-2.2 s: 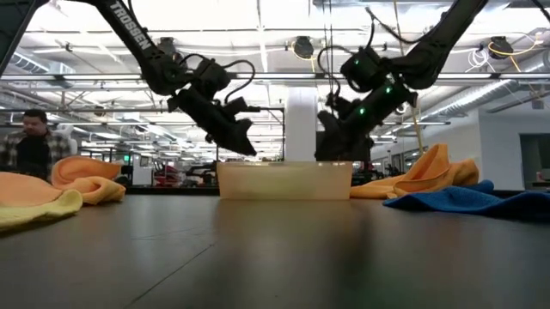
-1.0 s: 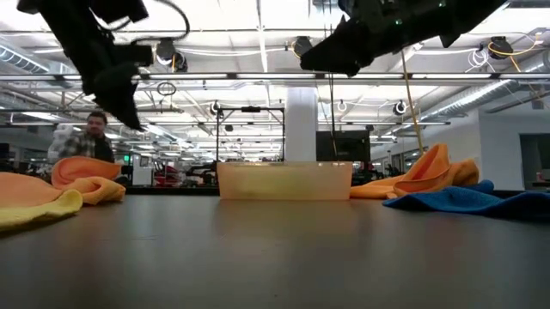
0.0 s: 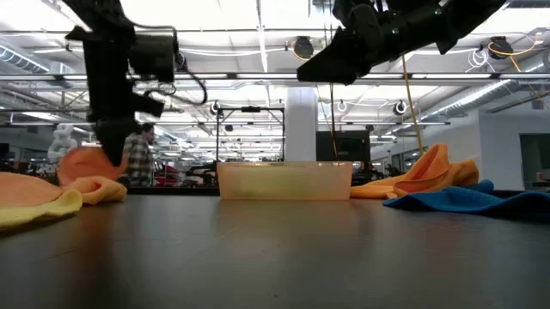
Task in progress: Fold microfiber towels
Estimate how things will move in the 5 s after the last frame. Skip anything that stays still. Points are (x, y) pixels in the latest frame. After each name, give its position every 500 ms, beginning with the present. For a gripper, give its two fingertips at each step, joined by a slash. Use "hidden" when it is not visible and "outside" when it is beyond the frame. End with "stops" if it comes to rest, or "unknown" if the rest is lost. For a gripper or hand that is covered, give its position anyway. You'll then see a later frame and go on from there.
orange microfiber towel: (65, 180) (183, 107) (163, 116) (113, 143) (114, 143) (120, 142) (220, 96) (262, 165) (268, 186) (275, 189) (275, 189)
robot's left gripper: (118, 165)/(118, 165) (207, 3)/(207, 2) outside outside outside outside outside (170, 58)/(170, 58) (152, 111)/(152, 111) stops
robot's right gripper: (299, 72)/(300, 77) (296, 57)/(296, 64) (295, 45)/(295, 53) (276, 85)/(274, 92) (253, 170)/(252, 177) (260, 193)/(259, 193) (318, 63)/(318, 63) (378, 132)/(378, 132) (388, 139)/(377, 143) (372, 171)/(364, 170) (363, 190)/(355, 183)

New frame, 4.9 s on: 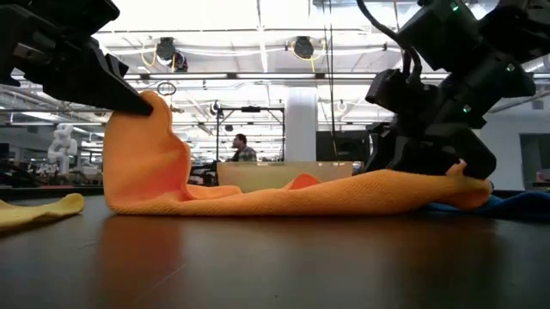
orange microfiber towel: (275, 189) (275, 189) (275, 189) (276, 190) (277, 191) (277, 191) (279, 188) (296, 166) (290, 176) (285, 183) (282, 186)
robot's right gripper: (367, 196)/(359, 189) (348, 175)/(340, 169) (351, 165)/(344, 161) (344, 152)/(338, 149) (353, 187)/(347, 179) (355, 190)/(350, 184) (356, 185)/(355, 185) (343, 99)/(343, 99) (351, 137)/(351, 137) (349, 171)/(348, 169) (347, 168)/(345, 167)

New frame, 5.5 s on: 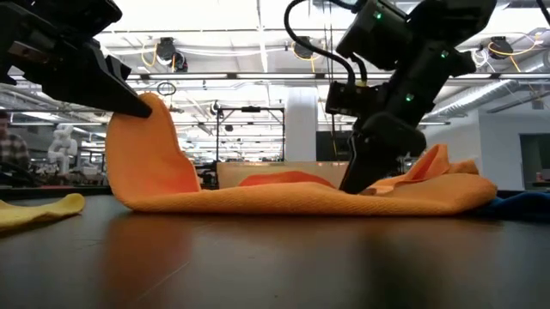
orange microfiber towel: (279, 189) (279, 189) (279, 189) (279, 189) (279, 189) (295, 152) (300, 137) (288, 154) (276, 172) (274, 177) (275, 173)
robot's left gripper: (150, 114)/(149, 113) (150, 113)/(149, 113) (150, 114)/(149, 114) (150, 114)/(149, 114) (149, 114)/(149, 114) (159, 81)/(158, 81) outside outside (151, 103)/(151, 103) (189, 119)/(189, 119) (175, 120)/(175, 120)
robot's right gripper: (343, 196)/(343, 194) (349, 177)/(350, 175) (372, 179)/(365, 173) (362, 194)/(351, 179) (350, 187)/(344, 180) (340, 147)/(340, 147) outside outside (370, 100)/(370, 100) (364, 112)/(364, 112) (376, 96)/(376, 96)

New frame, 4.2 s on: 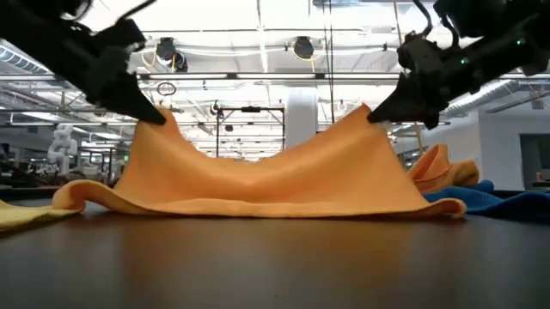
orange microfiber towel: (271, 179) (275, 176) (275, 175) (273, 189) (270, 185) (271, 179) (275, 184) (274, 188) (274, 192) stops
robot's left gripper: (168, 122)/(168, 122) (189, 122)/(189, 122) (157, 117)/(157, 117) (126, 172)/(124, 173) (164, 116)/(164, 117) (168, 146)/(168, 146) (142, 147)/(142, 147) (123, 151)/(115, 152) (68, 167)/(45, 159) (135, 101)/(133, 101) (136, 181)/(134, 181)
robot's right gripper: (369, 116)/(369, 116) (364, 109)/(364, 109) (395, 88)/(395, 88) (428, 149)/(428, 149) (381, 105)/(381, 105) (379, 128)/(379, 128) (419, 135)/(419, 135) (451, 142)/(443, 145) (514, 154)/(486, 166) (413, 108)/(404, 113) (401, 181)/(392, 183)

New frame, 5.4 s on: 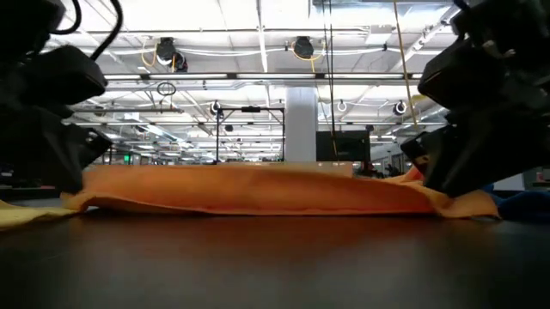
orange microfiber towel: (275, 192) (288, 203) (288, 203) (288, 203) (298, 199) (318, 192) (317, 190) (313, 187) (305, 180) (285, 162) (282, 158)
robot's left gripper: (73, 191)/(70, 191) (84, 120)/(80, 119) (160, 130)/(152, 122) (184, 126)/(174, 113) (267, 124)/(262, 115) (361, 123)/(361, 109) (386, 144)/(389, 130) (392, 133)/(392, 133) (378, 114)/(378, 113) (356, 82)/(356, 82) (355, 74)/(355, 74)
robot's right gripper: (443, 191)/(426, 194) (447, 151)/(428, 158) (392, 148)/(385, 156) (419, 181)/(414, 192) (407, 177)/(406, 177) (388, 133)/(388, 133) (386, 129)/(386, 129) (379, 116)/(379, 116) (389, 115)/(383, 129) (387, 124)/(380, 141) (367, 120)/(354, 141)

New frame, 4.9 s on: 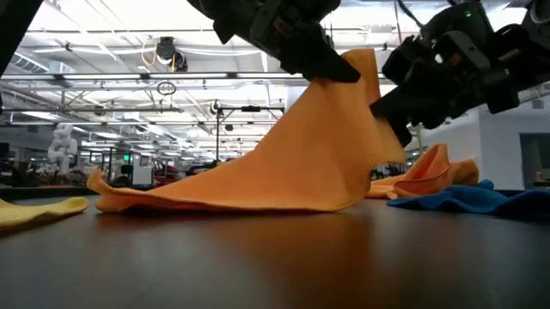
orange microfiber towel: (284, 160) (273, 151) (275, 115) (297, 91) (272, 119) (246, 147) (256, 151) (249, 154) (241, 156) (237, 160) (234, 163)
robot's left gripper: (355, 76)/(355, 76) (340, 62)/(340, 62) outside outside outside (290, 40)/(290, 40) (290, 69)/(290, 69) (253, 90)/(253, 90) (231, 113)/(231, 113) (194, 148)/(192, 149) (210, 132)/(200, 136)
robot's right gripper: (368, 111)/(356, 131) (367, 127)/(363, 131) (386, 2)/(386, 3) outside outside (369, 34)/(369, 34) (351, 84)/(351, 84) (324, 89)/(324, 89) (307, 98)/(307, 98) (295, 148)/(294, 148) (292, 142)/(290, 145)

